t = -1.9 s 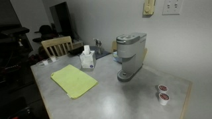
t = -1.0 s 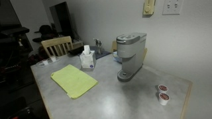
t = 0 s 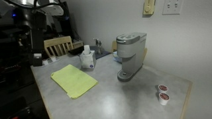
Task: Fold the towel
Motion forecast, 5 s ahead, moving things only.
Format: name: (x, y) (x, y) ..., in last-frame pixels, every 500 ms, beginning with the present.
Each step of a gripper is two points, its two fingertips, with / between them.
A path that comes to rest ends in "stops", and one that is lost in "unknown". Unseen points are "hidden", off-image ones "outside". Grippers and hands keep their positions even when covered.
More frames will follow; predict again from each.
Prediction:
gripper: (40, 65)/(35, 63) (42, 71)/(37, 67) (51, 83)/(44, 78) (54, 86)/(45, 80) (57, 88)/(49, 82) (64, 91)/(55, 85) (72, 86)/(64, 81) (87, 84)/(79, 79) (87, 86)/(80, 81) (88, 88)/(81, 83) (90, 89)/(83, 83)

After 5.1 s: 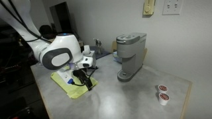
yellow-green towel: (74, 81) (74, 81) (74, 81) (74, 82) (74, 82) (74, 82) (74, 82) (74, 81) (74, 82) (77, 84) (80, 88)
gripper: (90, 89)/(83, 83) (89, 88)/(85, 85) (88, 88)/(86, 86) (89, 89)/(83, 83) (92, 92)/(85, 85) (93, 93)/(86, 85) (91, 91)/(84, 83) (90, 89)/(84, 83) (89, 87)/(87, 85) (89, 88)/(89, 87) (95, 94)/(94, 93)

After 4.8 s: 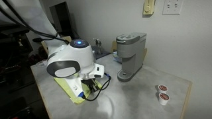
yellow-green towel: (78, 86) (83, 91) (83, 88) (81, 83) (80, 81) (79, 79) (78, 79) (77, 78) stops
gripper: (92, 91)/(92, 90) (98, 96)/(97, 95) (98, 89)/(97, 89) (92, 76)/(91, 76) (87, 71)/(86, 71) (84, 68)/(84, 68) (80, 66)/(79, 66) (76, 65)/(76, 65) (74, 64)/(73, 64) (73, 63)/(72, 63) (71, 66)/(70, 65)

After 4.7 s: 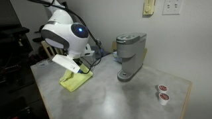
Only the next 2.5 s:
gripper: (72, 65)/(72, 64) (71, 66)/(70, 66) (73, 66)/(73, 66) (73, 68)/(71, 68) (73, 68)/(66, 66) (78, 67)/(68, 66)

